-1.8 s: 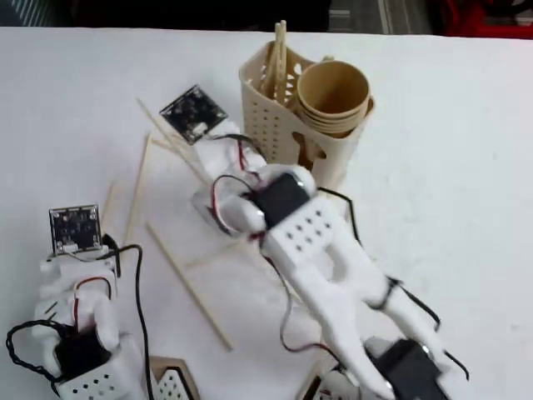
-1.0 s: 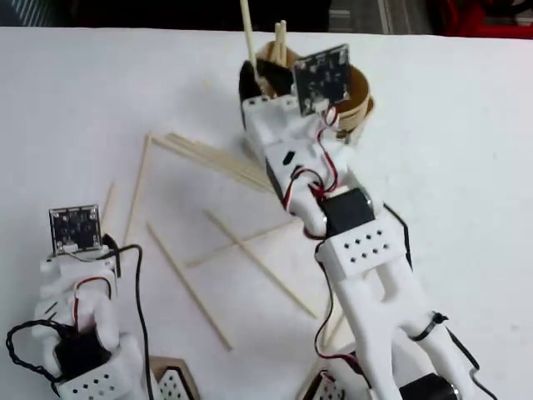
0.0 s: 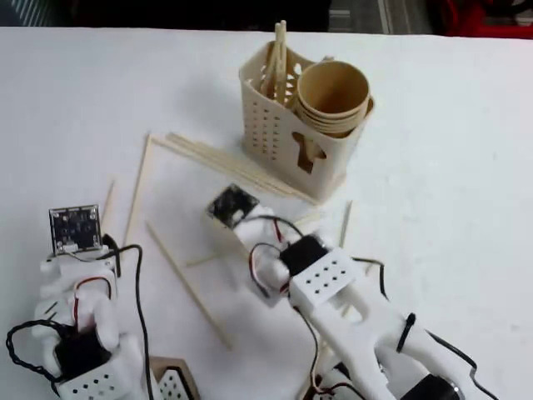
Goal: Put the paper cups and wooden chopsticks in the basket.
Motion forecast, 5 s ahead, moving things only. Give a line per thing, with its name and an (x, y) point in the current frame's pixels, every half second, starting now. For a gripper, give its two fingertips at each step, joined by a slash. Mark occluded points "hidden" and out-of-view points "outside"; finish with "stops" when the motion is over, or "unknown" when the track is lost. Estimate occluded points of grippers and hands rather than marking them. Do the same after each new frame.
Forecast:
wooden chopstick: (258, 268) (259, 267) (256, 261) (248, 246) (239, 231) (248, 164) (284, 21) (289, 54) (281, 88) stops
wooden chopstick: (261, 264) (261, 264) (257, 259) (247, 245) (237, 231) (246, 165) (281, 21) (288, 54) (272, 90) stops
right gripper: (252, 273)/(261, 267) (250, 274)/(264, 263) (246, 268)/(263, 256) (240, 252)/(253, 243) (233, 237)/(244, 230) (242, 166)/(253, 162) (273, 12)/(291, 10) (278, 30)/(305, 36) (212, 106)/(250, 90) (203, 184)/(234, 163) (202, 187)/(229, 164)

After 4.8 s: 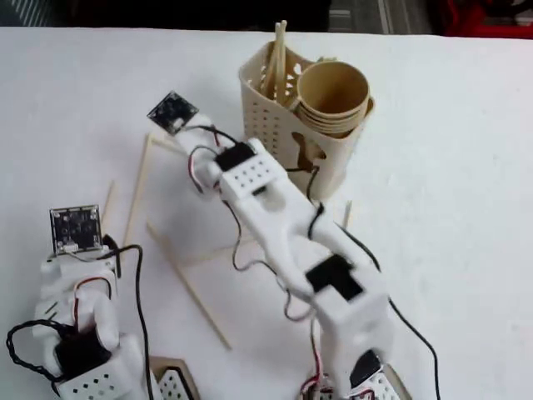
beige perforated basket: (301, 127) (301, 127) (301, 127) (301, 127) (301, 127) (301, 127) (301, 127) (301, 127) (301, 127) (298, 127) (280, 128)
stack of brown paper cups: (331, 103) (331, 103) (331, 103) (331, 103) (331, 103) (331, 103) hidden hidden (331, 103) (326, 108) (301, 130)
wooden chopstick: (281, 88) (281, 88) (281, 88) (281, 88) (281, 88) (281, 88) hidden hidden (281, 88) (277, 90) (261, 102)
wooden chopstick: (272, 90) (272, 90) (272, 90) (272, 90) (272, 90) (272, 90) hidden hidden (272, 90) (269, 92) (255, 104)
wooden chopstick: (212, 166) (211, 167) (210, 172) (209, 189) (198, 162) (172, 106) (214, 50) (263, 15) (289, 22) (298, 43) (286, 57)
wooden chopstick: (227, 166) (227, 167) (226, 173) (220, 195) (204, 168) (186, 118) (221, 65) (263, 35) (283, 43) (286, 57) (277, 73)
wooden chopstick: (257, 173) (255, 174) (250, 182) (235, 207) (218, 183) (199, 137) (228, 103) (235, 105) (210, 137) (212, 143) (212, 143)
wooden chopstick: (252, 242) (252, 242) (252, 245) (250, 256) stops
right gripper: (201, 188)/(229, 165) (203, 186)/(228, 164) (206, 186)/(226, 168) (208, 200)/(217, 192) (195, 171)/(204, 165) (184, 119)/(193, 113) (217, 49)/(228, 45) (258, 6)/(270, 3) (283, 16)/(294, 14) (287, 39)/(297, 37) (281, 60)/(291, 57)

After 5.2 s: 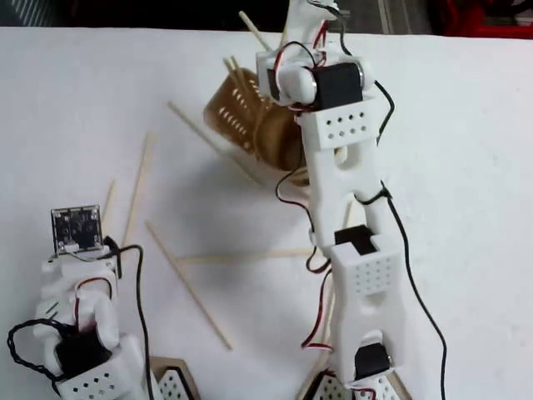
beige perforated basket: (273, 128) (303, 122) (301, 127) stops
stack of brown paper cups: (291, 138) hidden (331, 105) stops
wooden chopstick: (254, 107) (282, 85) (281, 88) (279, 89) (277, 90) hidden hidden hidden hidden (277, 90) (277, 90)
wooden chopstick: (249, 108) (274, 87) (272, 90) (270, 91) (269, 92) hidden hidden hidden hidden hidden (269, 92)
wooden chopstick: (281, 63) (300, 42) (290, 52) (286, 67) (283, 83) (276, 83) (268, 82) (263, 68) (236, 95) (244, 160) (259, 195)
wooden chopstick: (273, 79) (289, 55) (291, 58) (283, 71) (275, 83) (273, 83) (272, 83) hidden hidden (273, 83) (273, 83)
right gripper: (279, 68)/(289, 65) (288, 38)/(298, 36) (286, 48)/(297, 46) (283, 65)/(293, 62) (279, 82)/(290, 78) (267, 79)/(278, 75) (257, 78)/(267, 74) (250, 61)/(259, 57) (220, 85)/(231, 79) (223, 151)/(232, 145) (236, 185)/(245, 179)

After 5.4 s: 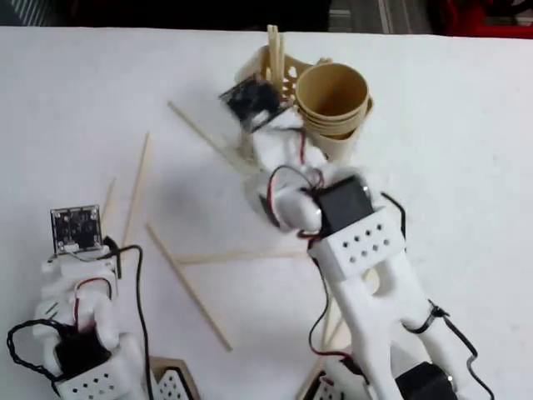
wooden chopstick: (277, 193) (278, 93) (265, 168) (272, 235) (268, 266) (262, 269) (257, 268) (252, 266) (248, 255) (262, 241) (268, 242)
left gripper: (94, 242)/(107, 237) (94, 242)/(107, 237) (94, 242)/(107, 237) (94, 242)/(107, 237) (94, 242)/(107, 237) (94, 242)/(107, 237) (94, 242)/(107, 237) (94, 242)/(107, 237) (94, 242)/(107, 237) (92, 240)/(112, 233) (84, 233)/(118, 230)
right gripper: (257, 181)/(266, 176) (263, 81)/(275, 78) (244, 153)/(255, 149) (250, 226)/(259, 220) (249, 263)/(258, 257) (238, 272)/(249, 258) (230, 270)/(242, 253) (231, 260)/(238, 251) (228, 246)/(235, 240) (244, 217)/(252, 214) (253, 216)/(261, 213)

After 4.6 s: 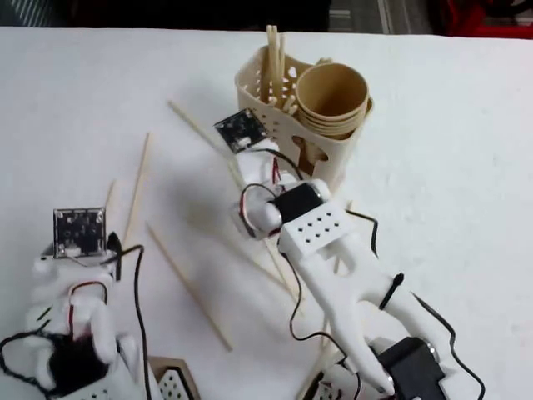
wooden chopstick: (266, 238) (268, 243) (271, 249) stops
wooden chopstick: (136, 197) (136, 197) (136, 197) (136, 197) (125, 194) (128, 190) (125, 160) (127, 96) (154, 21) (226, 14) (252, 31)
wooden chopstick: (97, 243) (97, 243) (97, 243) (97, 243) (97, 243) (100, 238) (97, 211) (106, 154) (149, 79) (221, 58) (249, 65)
left gripper: (92, 240)/(113, 233) (82, 232)/(119, 230) (73, 223)/(125, 227) (93, 215)/(145, 219) (105, 207)/(128, 208) (119, 202)/(126, 205) (115, 174)/(122, 177) (117, 117)/(127, 120) (150, 33)/(162, 30) (219, 19)/(234, 19) (246, 32)/(258, 33)
right gripper: (248, 211)/(257, 208) (254, 217)/(262, 214) (260, 223)/(268, 220) (260, 223)/(268, 219) (260, 223)/(268, 219) (260, 223)/(268, 219) (260, 223)/(268, 219) (260, 226)/(268, 223) stops

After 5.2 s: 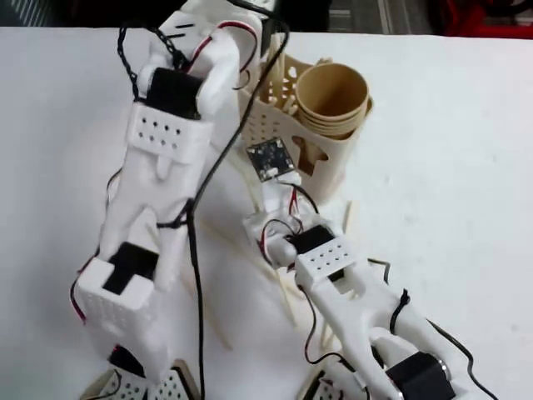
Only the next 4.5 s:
wooden chopstick: (271, 251) (271, 251) (271, 251) (271, 251) (268, 242) (260, 197) (263, 113) (277, 46) (283, 65) (282, 85)
wooden chopstick: (258, 40) (256, 68) (256, 76) (256, 83) stops
wooden chopstick: (257, 71) (259, 83) (260, 85) stops
left gripper: (252, 40)/(263, 42) (250, 67)/(260, 68) (187, 76)/(217, 77) (125, 86)/(174, 85) (80, 111)/(147, 111) (77, 160)/(140, 156) (84, 200)/(131, 189) (87, 218)/(129, 207) (90, 223)/(132, 212) (90, 224)/(132, 213)
right gripper: (259, 228)/(267, 225) (259, 228)/(267, 225) (259, 228)/(267, 225) (259, 228)/(267, 225) (256, 215)/(265, 212) (250, 167)/(261, 164) (254, 85)/(268, 83) (269, 11)/(285, 8) (266, 3)/(290, 0) (206, 73)/(237, 60)

